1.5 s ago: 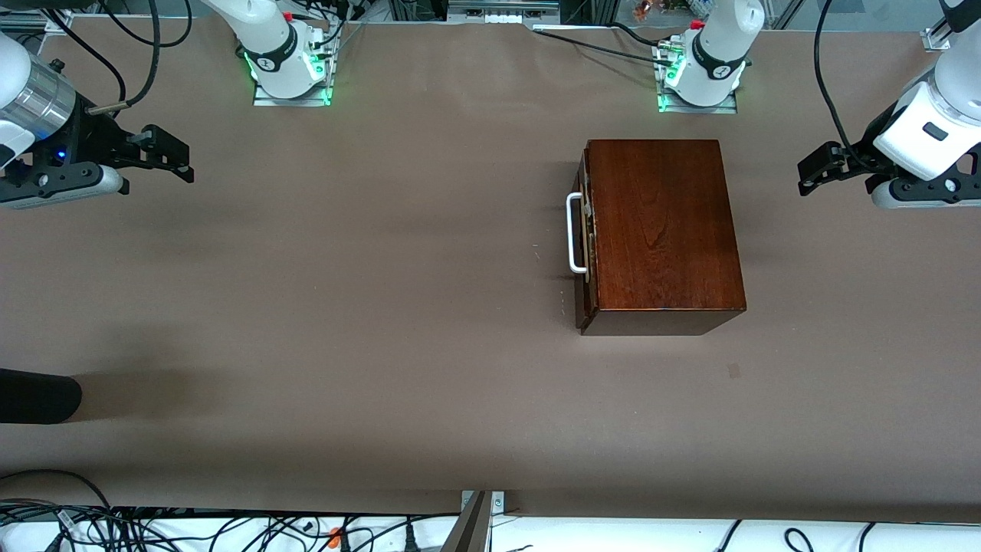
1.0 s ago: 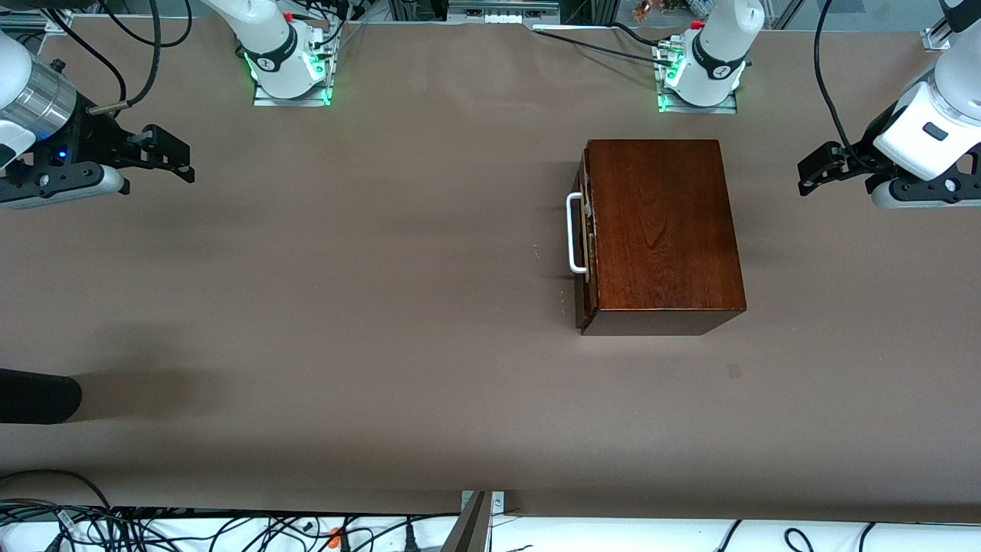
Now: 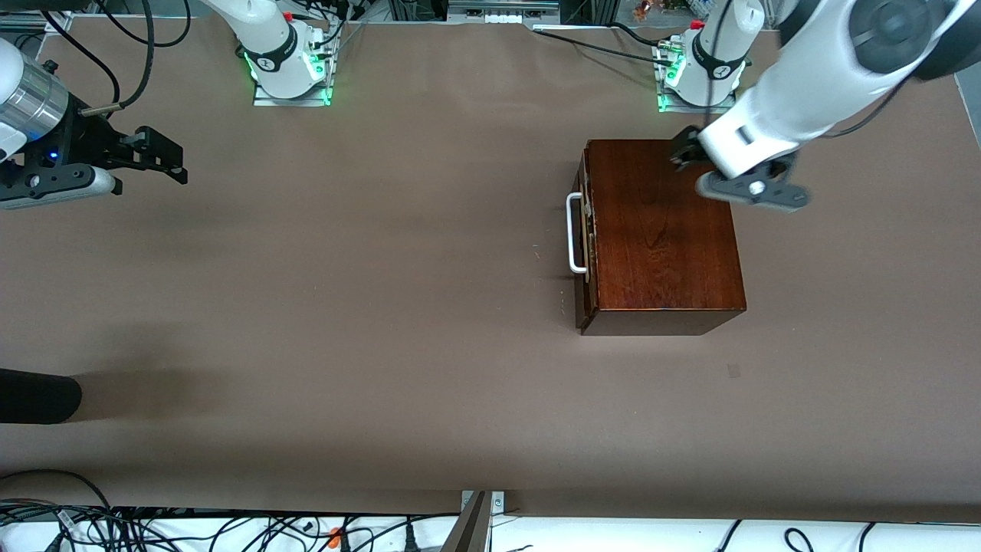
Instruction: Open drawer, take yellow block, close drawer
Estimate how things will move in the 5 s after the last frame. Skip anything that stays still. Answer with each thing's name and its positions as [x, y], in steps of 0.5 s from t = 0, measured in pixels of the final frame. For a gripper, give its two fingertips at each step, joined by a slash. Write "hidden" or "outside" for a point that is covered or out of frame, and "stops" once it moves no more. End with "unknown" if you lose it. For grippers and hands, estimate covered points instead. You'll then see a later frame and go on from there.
wooden drawer with white handle: [651, 233] [651, 233] [651, 233] [651, 233] [651, 233] [651, 233] [651, 233] [648, 233] [639, 233] [627, 233] [619, 233]
robot's left gripper: [680, 165]/[736, 176] [594, 207]/[644, 215] [544, 223]/[591, 227] [535, 233]/[580, 235] [533, 235]/[577, 236] [533, 240]/[577, 239] [529, 242]/[572, 240] [528, 243]/[570, 240] [510, 240]/[553, 239] [498, 240]/[541, 239] [493, 240]/[536, 239]

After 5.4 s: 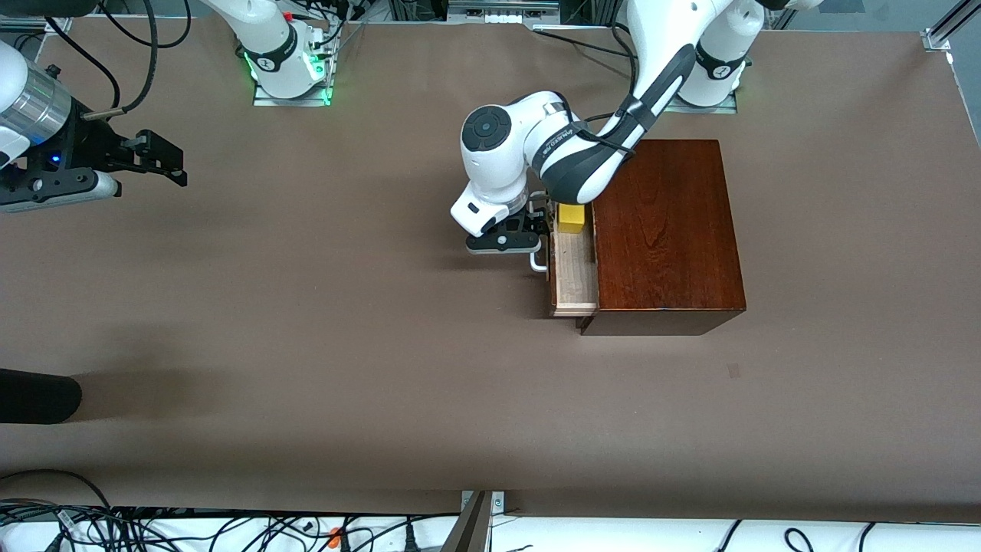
robot's left gripper: [490, 240]/[533, 239] [485, 240]/[528, 238] [484, 238]/[527, 235] [484, 218]/[529, 214] [548, 213]/[602, 212] [664, 213]/[724, 219] [768, 200]/[830, 210] [799, 205]/[860, 213] [805, 204]/[867, 211] stops
robot's right gripper: [122, 192]/[182, 182] [122, 192]/[182, 182] [122, 192]/[182, 182] [122, 192]/[181, 183] [122, 192]/[182, 182] [194, 201]/[249, 184] [360, 200]/[402, 164] [483, 192]/[508, 148] [544, 204]/[556, 162] [557, 230]/[562, 192] [559, 233]/[561, 196]

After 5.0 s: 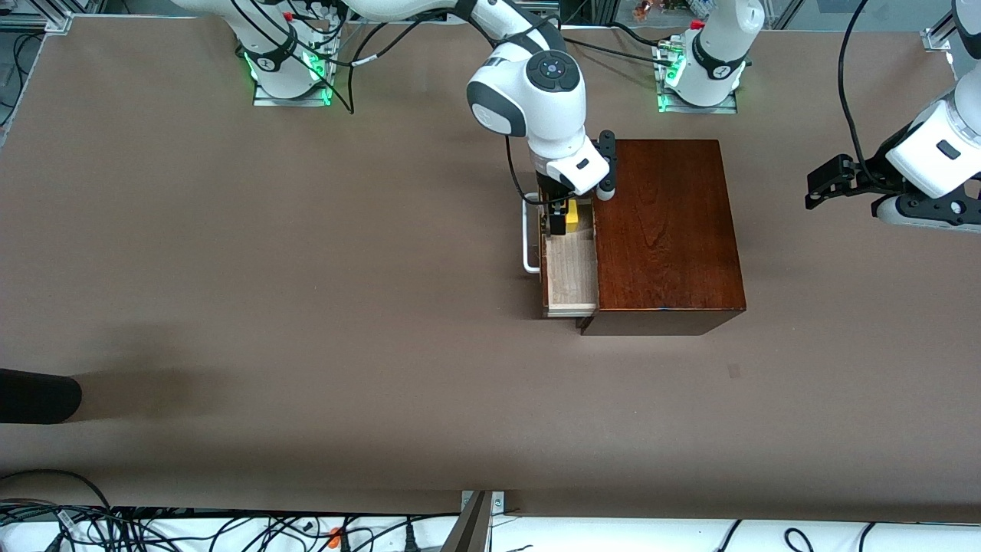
yellow block: [564, 216] [564, 216] [564, 219] [568, 203] [519, 211] [361, 271] [271, 291] [241, 294] [268, 290] stops
robot's left gripper: [809, 203]/[871, 210] [808, 203]/[870, 210] [808, 203]/[870, 209] [806, 202]/[868, 209] [804, 202]/[866, 209] [802, 200]/[864, 208] [802, 200]/[864, 208] [765, 188]/[825, 201] [650, 162]/[697, 194] [553, 172]/[573, 217] [519, 193]/[525, 238]
robot's right gripper: [559, 233]/[561, 195] [560, 237]/[561, 200] [562, 235]/[562, 213] [564, 223]/[566, 200] [522, 210]/[531, 183] [337, 289]/[361, 264] [226, 301]/[253, 284] [225, 292]/[252, 283] [255, 293]/[279, 290] [263, 299]/[286, 296] [239, 295]/[280, 290]

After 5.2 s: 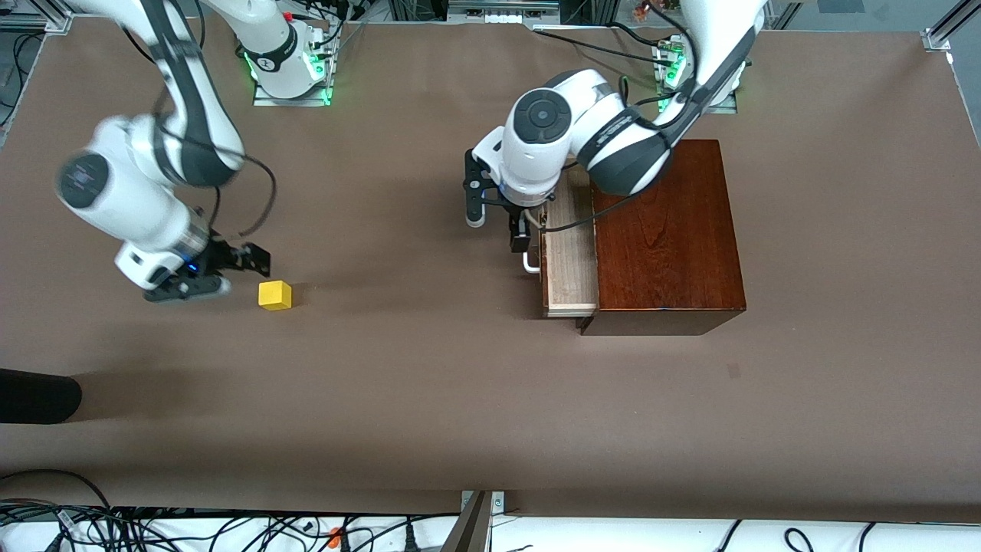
wooden drawer with white handle: [609, 233] [609, 233] [610, 233] [623, 233] [640, 233] [651, 233] stops
robot's left gripper: [513, 201]/[515, 244] [506, 207]/[505, 249] [517, 209]/[515, 248] [540, 218]/[536, 258] [555, 221]/[552, 262] [563, 218]/[562, 261] [543, 188]/[546, 233] [617, 166]/[639, 214] [726, 179]/[768, 222] [807, 171]/[872, 195] [826, 184]/[892, 193]
robot's right gripper: [220, 279]/[264, 272] [169, 219]/[220, 208] [129, 196]/[186, 186] [116, 194]/[175, 184] [115, 200]/[175, 190] [114, 215]/[175, 204] stops

